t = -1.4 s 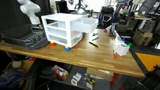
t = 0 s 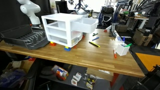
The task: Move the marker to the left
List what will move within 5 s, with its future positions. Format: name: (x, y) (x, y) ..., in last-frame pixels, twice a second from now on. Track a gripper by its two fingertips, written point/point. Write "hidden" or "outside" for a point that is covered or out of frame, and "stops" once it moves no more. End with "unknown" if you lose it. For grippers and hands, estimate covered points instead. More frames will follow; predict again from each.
gripper: (151, 34)/(146, 35) (150, 32)/(145, 34) (138, 35)/(133, 38) (130, 42)/(125, 45) (130, 42)/(124, 45) (129, 47)/(121, 50) (126, 52)/(115, 52) (122, 53)/(112, 51) (121, 55)/(111, 53) (119, 57)/(113, 56) (115, 55)/(114, 55)

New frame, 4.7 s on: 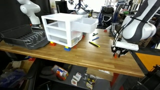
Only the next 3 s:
orange and white marker: (115, 53) (113, 52) (110, 53) (107, 55) (103, 57) stops
gripper: (118, 57)/(114, 56) (114, 55)/(113, 55) (108, 52)/(106, 52) (102, 56)/(100, 56) (105, 60)/(104, 60) (108, 58)/(103, 59) (113, 52)/(106, 54)

